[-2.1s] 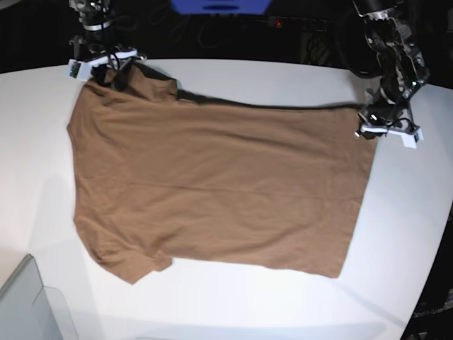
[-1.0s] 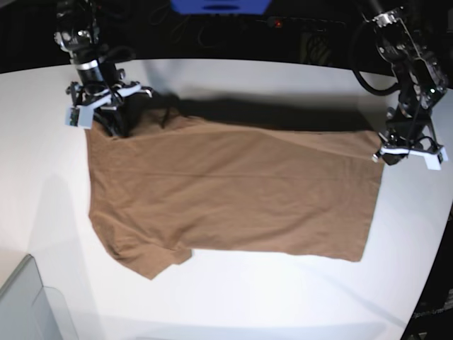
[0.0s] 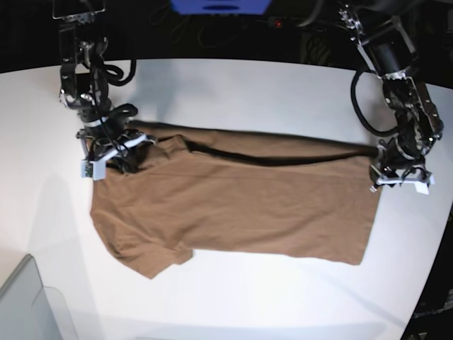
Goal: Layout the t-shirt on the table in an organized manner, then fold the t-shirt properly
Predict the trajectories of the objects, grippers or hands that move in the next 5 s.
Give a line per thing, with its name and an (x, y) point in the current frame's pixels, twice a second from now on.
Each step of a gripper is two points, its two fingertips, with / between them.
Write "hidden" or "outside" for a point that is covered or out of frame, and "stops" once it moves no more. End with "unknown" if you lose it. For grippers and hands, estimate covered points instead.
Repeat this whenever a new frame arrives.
brown t-shirt: (228, 196) (228, 196) (228, 196) (228, 196) (228, 196) (228, 196) (228, 196) (228, 196) (228, 196) (231, 179) (234, 161)
robot's left gripper: (381, 177)/(375, 183) (396, 181)/(381, 196) (398, 152)/(381, 166) (397, 151)/(379, 163) (395, 154)/(379, 165) (398, 156)/(382, 168) (393, 157)/(382, 164) (374, 164)/(373, 165) (373, 162)/(371, 163) (374, 152)/(373, 153) (386, 119)/(385, 120)
robot's right gripper: (134, 168)/(132, 167) (122, 164)/(106, 162) (122, 146)/(107, 144) (122, 143)/(107, 141) (123, 134)/(108, 132) (123, 134)/(108, 132) (100, 136)/(86, 132) (103, 133)/(85, 126) (102, 133)/(86, 126) (90, 112)/(88, 111) (88, 102)/(86, 102)

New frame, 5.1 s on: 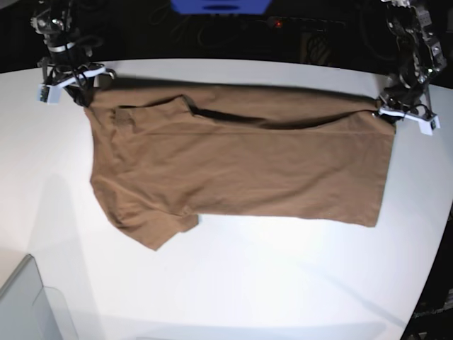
brown t-shirt: (234, 157) (236, 151) (235, 159) (239, 152) (243, 142) (243, 140) (243, 141) stops
robot's left gripper: (387, 114)/(386, 115) (389, 125)/(388, 126) (405, 134)/(403, 136) (403, 115)/(402, 116) (400, 97)/(398, 99) (406, 95)/(395, 105) (426, 169)/(414, 180) (409, 203)/(390, 213) (399, 197)/(380, 204) (381, 205)/(369, 208) (364, 211)/(363, 211)
robot's right gripper: (88, 100)/(86, 100) (89, 115)/(86, 115) (79, 128)/(76, 128) (85, 104)/(83, 104) (97, 88)/(95, 87) (97, 89)/(82, 84) (101, 143)/(84, 140) (120, 199)/(103, 196) (133, 195)/(115, 196) (127, 196)/(125, 196) (112, 188)/(111, 188)

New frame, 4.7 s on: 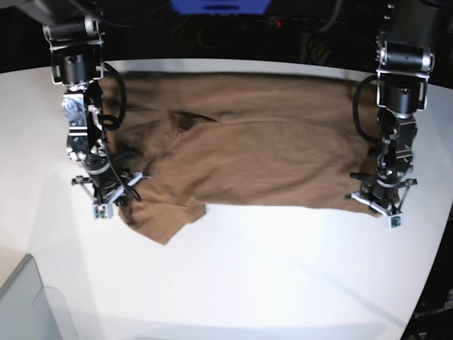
brown t-shirt: (242, 144) (239, 142) (242, 137) (240, 127) (237, 117) (239, 115) (240, 113) (238, 112) stops
robot's left gripper: (371, 209)/(370, 209) (370, 219)/(369, 219) (391, 208)/(390, 209) (394, 183)/(393, 183) (391, 150)/(390, 150) (392, 143)/(391, 143) (391, 144)/(390, 144) (390, 148)/(390, 149) stops
robot's right gripper: (127, 197)/(125, 197) (105, 194)/(103, 194) (94, 180)/(92, 179) (95, 152)/(94, 152) (96, 148)/(94, 147) (105, 142)/(104, 142) (114, 113)/(112, 114) (104, 119)/(102, 119) (105, 108)/(85, 110) (92, 156)/(70, 157) (148, 158)/(127, 162)

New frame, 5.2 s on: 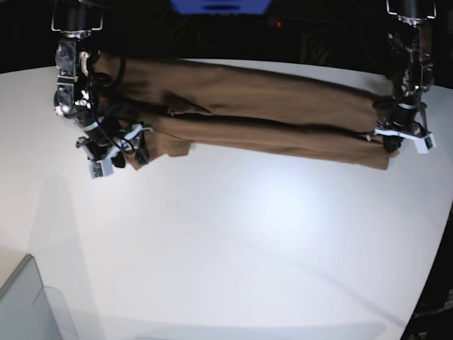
brown t-shirt: (235, 111) (235, 111) (236, 112) (240, 115) (241, 120) (241, 123) (241, 123) (239, 126) (230, 132) (219, 133) (214, 131)
robot's left gripper: (388, 149)/(388, 149) (388, 149)/(388, 149) (388, 149)/(387, 149) (388, 149)/(387, 150) (389, 149)/(388, 150) (397, 141)/(383, 149) (395, 138)/(381, 146) (385, 142)/(383, 143) (356, 185)/(354, 186) (255, 163)/(251, 163) (227, 157)/(223, 156)
robot's right gripper: (146, 159)/(126, 162) (142, 156)/(140, 156) (123, 155)/(122, 155) (121, 98)/(119, 98) (132, 104)/(131, 104) (128, 110)/(127, 111) (128, 112)/(127, 112) (128, 113)/(127, 113) (145, 112)/(143, 112) stops

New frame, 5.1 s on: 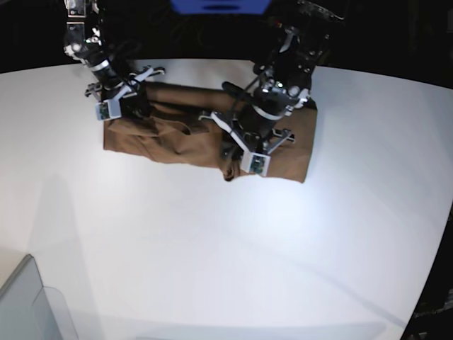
brown t-shirt: (213, 131) (213, 132) (213, 132) (210, 132) (210, 132) (216, 132) (219, 134) (223, 135) (237, 137) (252, 140) (266, 139)
robot's left gripper: (230, 156)/(220, 153) (248, 174)/(227, 167) (311, 154)/(292, 153) (306, 153)/(288, 152) (307, 153)/(289, 152) (308, 150)/(290, 149) (319, 160)/(301, 160) (359, 133)/(342, 136) (333, 142)/(316, 143) (325, 132)/(308, 133) (382, 135)/(365, 138)
robot's right gripper: (147, 113)/(146, 113) (155, 121)/(135, 127) (117, 124)/(97, 124) (122, 124)/(103, 123) (127, 126)/(110, 123) (133, 126)/(129, 126) (120, 145)/(115, 146) (142, 154)/(138, 155) (204, 167)/(199, 168) (271, 169)/(266, 171) (303, 158)/(299, 161)

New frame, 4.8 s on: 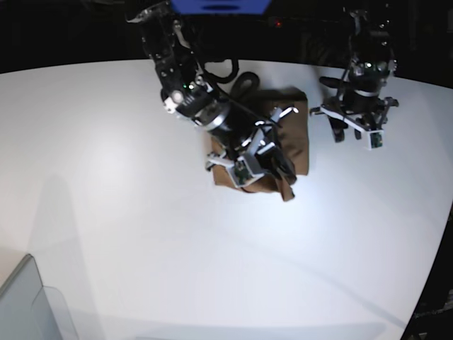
brown t-shirt: (260, 141) (269, 138) (277, 137) (280, 137) (280, 137) (280, 137) (280, 137) (280, 137) (280, 137) (280, 137) (271, 138)
robot's left gripper: (354, 137)/(336, 139) (391, 127)/(374, 131) (392, 124)/(374, 128) (408, 120)/(392, 125) (407, 120)/(391, 126) (433, 121)/(418, 128) (440, 114)/(425, 120) (439, 115)/(424, 120) (415, 99)/(390, 116) (349, 122)/(322, 137) (308, 138)/(291, 143)
robot's right gripper: (290, 169)/(285, 172) (308, 158)/(304, 161) (334, 150)/(317, 165) (263, 164)/(242, 175) (253, 143)/(234, 154) (281, 120)/(264, 138) (269, 153)/(251, 166) (322, 85)/(311, 106) (254, 133)/(236, 150) (223, 122)/(204, 137) (212, 126)/(193, 140)

